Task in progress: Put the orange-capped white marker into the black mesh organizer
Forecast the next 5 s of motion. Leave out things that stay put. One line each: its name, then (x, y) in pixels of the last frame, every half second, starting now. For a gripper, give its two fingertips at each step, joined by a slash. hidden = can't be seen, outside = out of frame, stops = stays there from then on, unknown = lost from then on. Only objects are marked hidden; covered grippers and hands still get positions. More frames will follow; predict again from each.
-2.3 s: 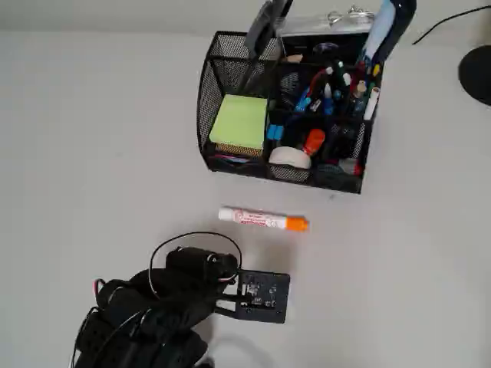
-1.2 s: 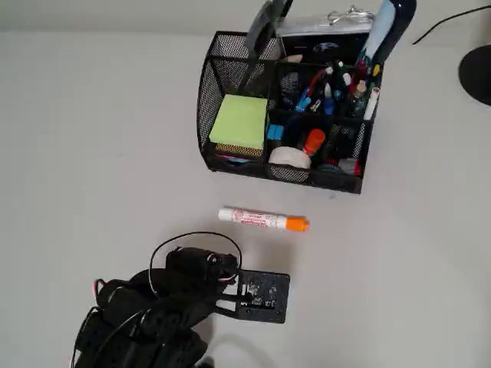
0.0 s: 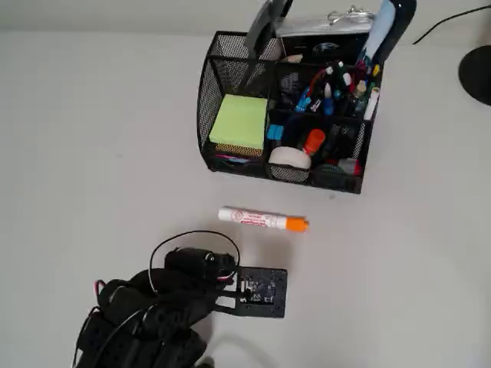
orange-capped white marker: (263, 219) (263, 219) (260, 198) (255, 171) (251, 145) (269, 117) (292, 88) (301, 77) (289, 91) (282, 100) (282, 100)
black robot gripper: (217, 274)/(216, 283) (241, 218)/(236, 245) (248, 186)/(245, 213) (250, 160)/(251, 182) (253, 134)/(257, 150) (266, 112)/(274, 126) (282, 91)/(294, 103) (281, 71)/(299, 89) (256, 54)/(282, 90) (236, 79)/(263, 120) (227, 166)/(241, 193)

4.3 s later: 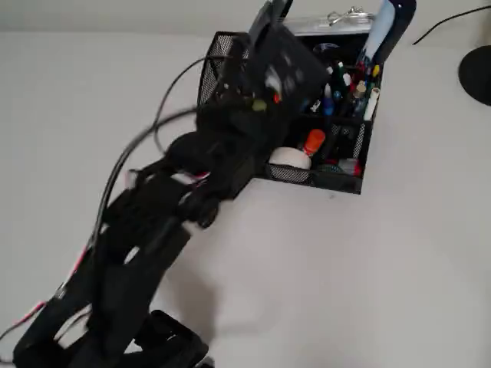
black robot gripper: (240, 44)/(272, 90) (231, 131)/(250, 164) (221, 219)/(229, 237) (216, 271)/(216, 281) stops

